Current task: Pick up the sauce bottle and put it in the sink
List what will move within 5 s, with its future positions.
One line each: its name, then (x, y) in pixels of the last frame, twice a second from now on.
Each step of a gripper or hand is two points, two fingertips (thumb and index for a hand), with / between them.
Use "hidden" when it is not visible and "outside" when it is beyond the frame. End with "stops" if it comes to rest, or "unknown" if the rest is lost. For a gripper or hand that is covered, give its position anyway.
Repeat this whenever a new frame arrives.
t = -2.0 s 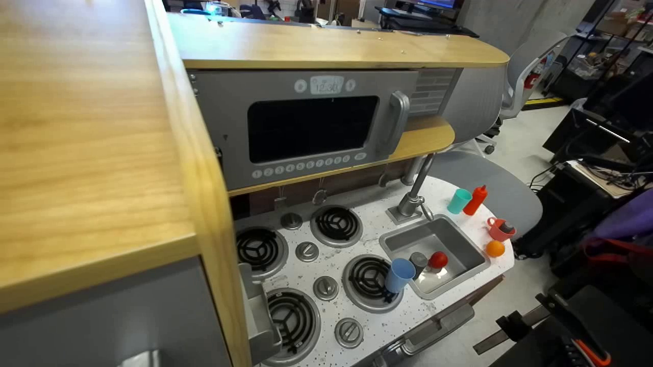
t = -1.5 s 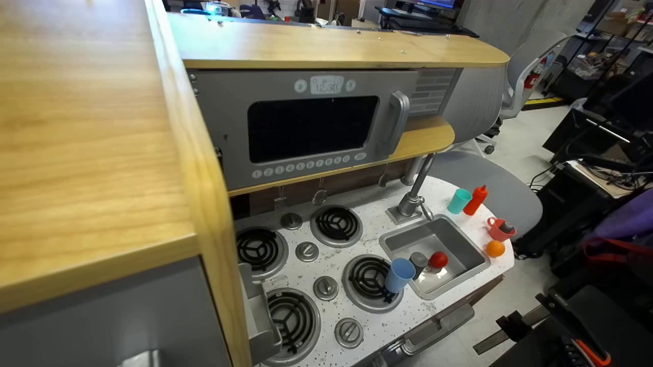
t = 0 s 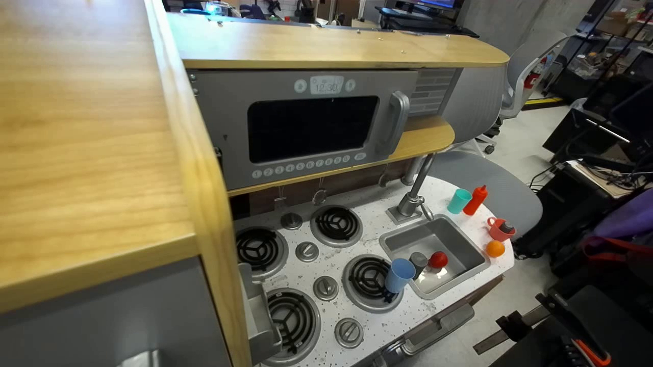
gripper: outside/(627, 124) (646, 154)/(606, 152) (631, 151)/(597, 166) (605, 168)/(586, 176) (595, 151)/(571, 156) (617, 131)/(589, 133) (602, 137)/(564, 128) (569, 156)/(530, 138) (541, 174)/(509, 150) (522, 189)/(498, 163) (507, 194)/(488, 170)

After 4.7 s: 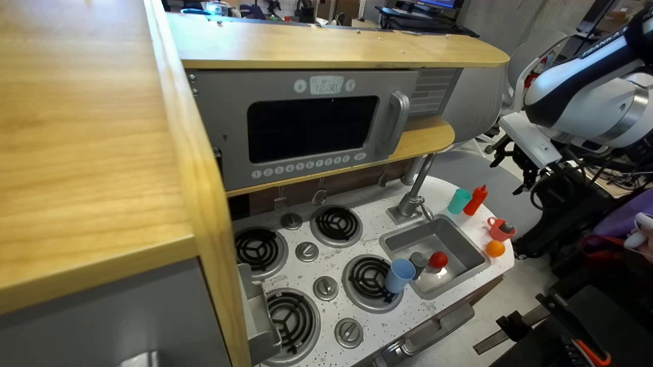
red sauce bottle: (475, 201) (475, 201) (475, 201) (478, 196) (482, 187) (483, 186) (473, 211) (463, 234) (451, 243) (444, 244) (439, 237)
human hand: (646, 228)/(635, 230) (637, 232)/(625, 233) (628, 235)/(616, 236) outside outside outside outside outside (640, 267)/(628, 278) (637, 262)/(626, 269) (630, 262)/(615, 275)
gripper: (516, 193)/(494, 168) (501, 198)/(483, 174) (492, 202)/(474, 179) (485, 201)/(472, 186) (486, 193)/(478, 184) (492, 180)/(482, 171) (481, 205)/(467, 196) (475, 233)/(460, 225) (463, 241)/(449, 234) (454, 242)/(441, 235) (448, 236)/(435, 229)

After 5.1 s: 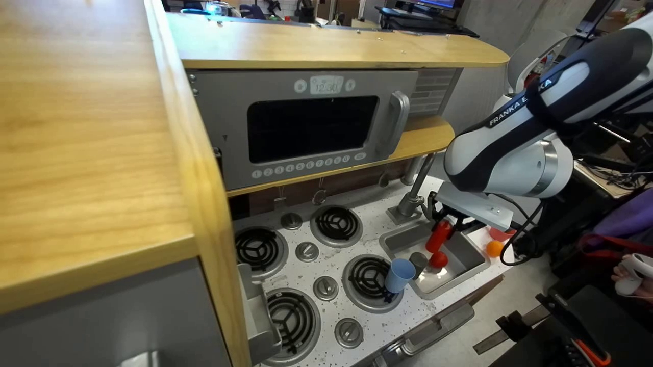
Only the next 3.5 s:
red sauce bottle: (439, 236) (431, 237) (416, 247) stops
human hand: (629, 262)/(613, 275) (616, 260)/(601, 270) (620, 280)/(606, 291) (621, 270)/(608, 284) (650, 272)/(646, 283) outside outside outside
gripper: (448, 236)/(435, 229) (440, 236)/(427, 230) (427, 245)/(414, 240) (426, 244)/(413, 239) (435, 249)/(405, 239) (440, 242)/(406, 232) (466, 248)/(428, 241) (528, 248)/(490, 254)

